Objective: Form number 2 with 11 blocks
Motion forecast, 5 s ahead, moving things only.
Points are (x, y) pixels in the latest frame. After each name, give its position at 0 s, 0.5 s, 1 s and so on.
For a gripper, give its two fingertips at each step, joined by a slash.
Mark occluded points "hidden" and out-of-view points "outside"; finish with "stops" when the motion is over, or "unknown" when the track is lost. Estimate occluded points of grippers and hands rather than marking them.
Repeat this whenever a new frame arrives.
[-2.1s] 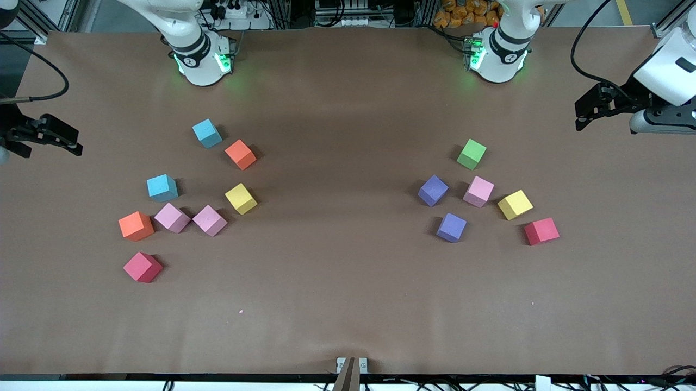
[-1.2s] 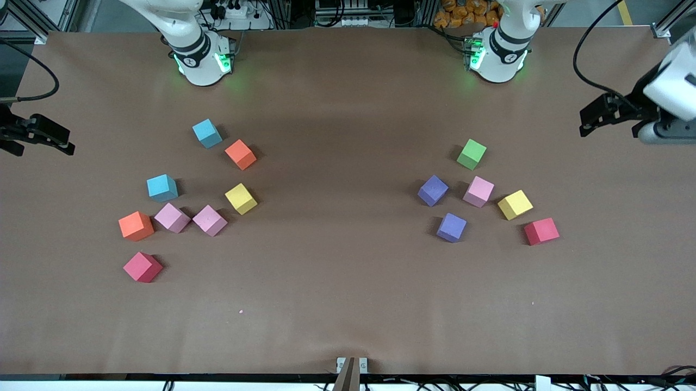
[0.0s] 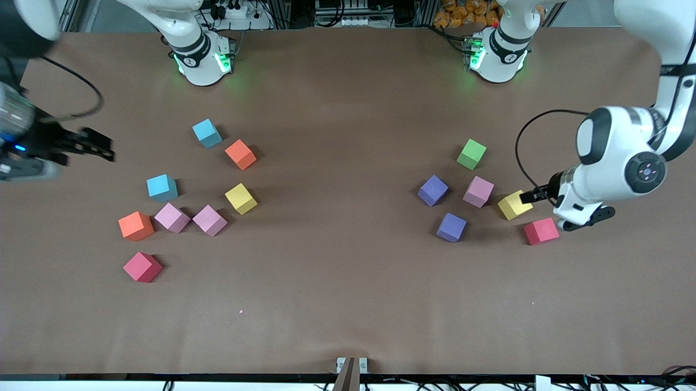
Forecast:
yellow block: (515, 204) (515, 204) (515, 204) (515, 204) (484, 191) (445, 174) (407, 161) (369, 153) (340, 146) (336, 141) (333, 137)
robot's left gripper: (524, 197)/(554, 187) (514, 211)/(539, 197) (506, 211)/(530, 197) (508, 209)/(523, 201) (505, 200)/(521, 192) (448, 177)/(466, 171) (390, 151)/(408, 147) (341, 139)/(358, 137) (332, 146)/(348, 145) (326, 141)/(341, 141) (322, 136)/(341, 136)
robot's right gripper: (67, 160)/(110, 157) (110, 179)/(148, 175) (129, 199)/(165, 191) (168, 222)/(199, 213) (177, 228)/(208, 218) (203, 240)/(230, 224) (197, 242)/(221, 223) (204, 233)/(225, 213) (202, 233)/(222, 212) (193, 235)/(213, 214) (198, 234)/(214, 217)

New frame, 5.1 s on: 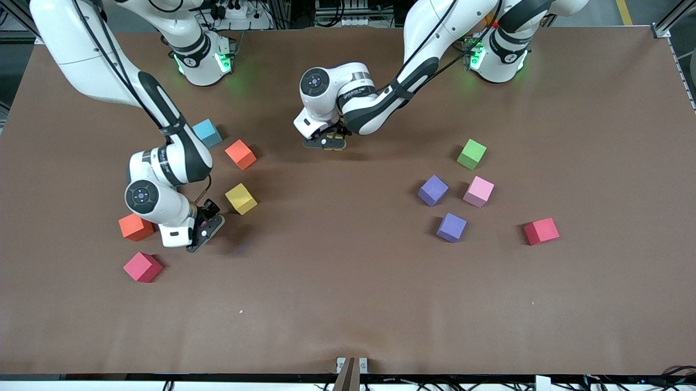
pink block: (210, 220) (225, 205) (241, 190) (268, 161) (303, 123) (307, 126) (309, 133) (310, 138) stops
purple block: (433, 190) (433, 190) (433, 190) (433, 190) (433, 190) (433, 190) (433, 190) (429, 187) (422, 181) (415, 175) (410, 171)
robot's left gripper: (321, 135)/(341, 136) (323, 149)/(350, 146) (379, 180)/(404, 164) (420, 189)/(435, 166) (438, 203)/(449, 179) (432, 203)/(444, 181) (426, 200)/(438, 178) (428, 200)/(435, 184) (416, 190)/(418, 173) (412, 184)/(411, 167) (407, 180)/(405, 163)
robot's right gripper: (200, 234)/(214, 219) (196, 237)/(209, 221) (219, 207)/(228, 187) (285, 153)/(285, 135) (305, 132)/(303, 116) (310, 135)/(309, 119) (309, 142)/(309, 127) (310, 145)/(310, 129) (311, 149)/(312, 134) stops

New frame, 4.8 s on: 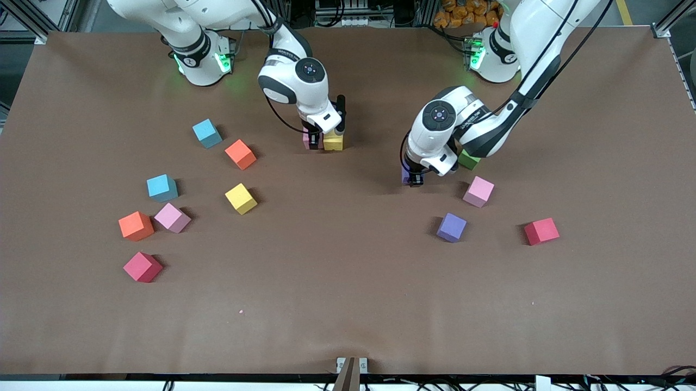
purple block: (412, 174) (408, 168) (400, 160) (391, 150) (373, 139) (359, 139) (355, 139) stops
robot's left gripper: (410, 182)/(408, 165) (405, 176)/(403, 159) (403, 174)/(401, 157) (389, 159)/(387, 143) (371, 145)/(370, 129) (356, 147)/(356, 131) (353, 148)/(353, 132) (351, 147)/(351, 131) (350, 149)/(350, 133) (354, 155)/(354, 130) (366, 155)/(366, 128)
robot's right gripper: (314, 147)/(315, 132) (313, 150)/(314, 135) (312, 154)/(314, 131) (309, 153)/(312, 129) (286, 151)/(289, 126) (222, 180)/(236, 154) (178, 195)/(203, 174) (169, 202)/(199, 186) (214, 212)/(241, 196) (231, 217)/(256, 201) (241, 209)/(264, 191)

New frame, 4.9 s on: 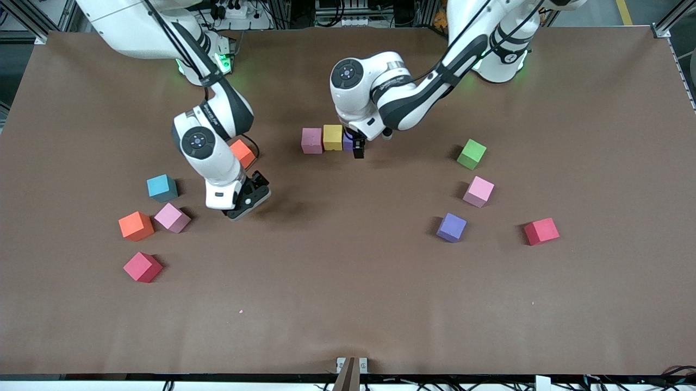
yellow block: hidden hidden hidden (242, 199) (242, 198) (251, 192) (266, 184) hidden hidden (350, 158) (350, 156)
robot's left gripper: (360, 154)/(360, 128) (407, 188)/(406, 159) (448, 230)/(457, 201) (445, 238)/(462, 215) (445, 244)/(457, 219) (442, 243)/(454, 218) (446, 244)/(459, 218) (449, 244)/(461, 218) (445, 239)/(457, 214) (444, 234)/(453, 219) (431, 230)/(445, 219)
robot's right gripper: (237, 211)/(261, 194) (238, 207)/(260, 189) (231, 207)/(253, 189) (231, 206)/(253, 188) (237, 207)/(254, 192) (242, 204)/(256, 193) (271, 188)/(287, 179) (316, 167)/(333, 162) (341, 163)/(358, 161) stops

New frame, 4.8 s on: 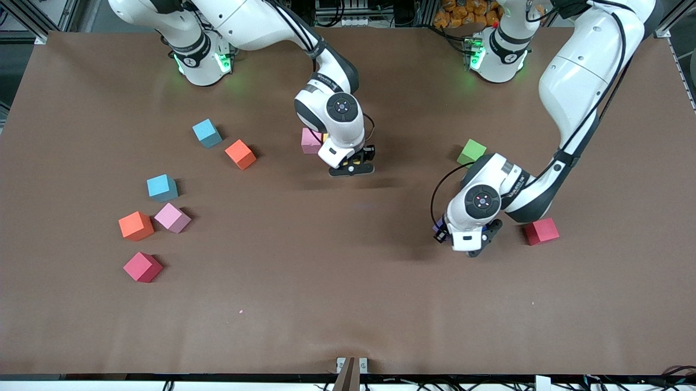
purple block: (447, 227) hidden hidden hidden hidden hidden hidden hidden (352, 182) stops
robot's left gripper: (441, 234)/(452, 220) (419, 228)/(434, 219) (409, 225)/(426, 219) (385, 213)/(404, 211) (385, 212)/(403, 211) (380, 208)/(398, 208) (358, 191)/(375, 193) (348, 187)/(365, 188) (343, 182)/(360, 183) (342, 180)/(358, 181) (339, 178)/(358, 180)
robot's right gripper: (344, 165)/(361, 163) (343, 164)/(359, 162) (343, 163)/(359, 162) (338, 162)/(365, 160) (336, 158)/(364, 157) (308, 164)/(338, 160) (259, 185)/(288, 176) (222, 201)/(250, 187) (176, 212)/(201, 193) (152, 223)/(175, 201) (157, 227)/(178, 206)

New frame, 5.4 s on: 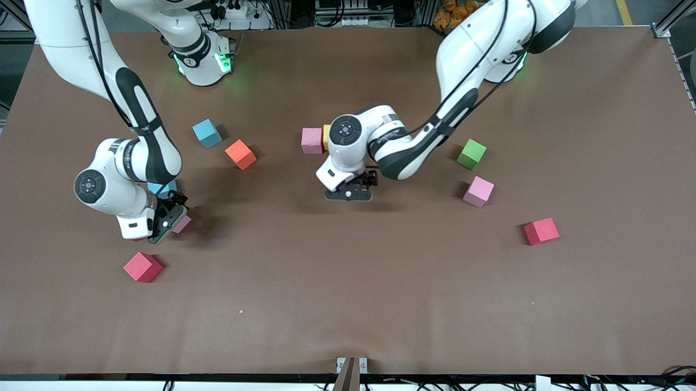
pink block: (174, 219) (193, 221) hidden hidden (304, 183) (319, 186) (325, 183) stops
red block: (542, 231) (542, 231) hidden hidden (542, 231) (542, 232) (542, 233) (539, 237) (526, 241) (510, 238) (505, 236)
robot's left gripper: (337, 186)/(365, 186) (405, 226)/(436, 220) (494, 237)/(525, 232) (527, 234)/(557, 231) (529, 232)/(559, 230) (530, 229)/(559, 227) (531, 231)/(552, 229) (534, 237)/(552, 234) (514, 240)/(532, 233) (500, 239)/(515, 229) (495, 238)/(510, 226)
robot's right gripper: (165, 230)/(184, 208) (183, 231)/(194, 216) (218, 226)/(225, 210) (277, 202)/(282, 186) (311, 190)/(314, 175) (324, 194)/(328, 179) (332, 188)/(335, 174) stops

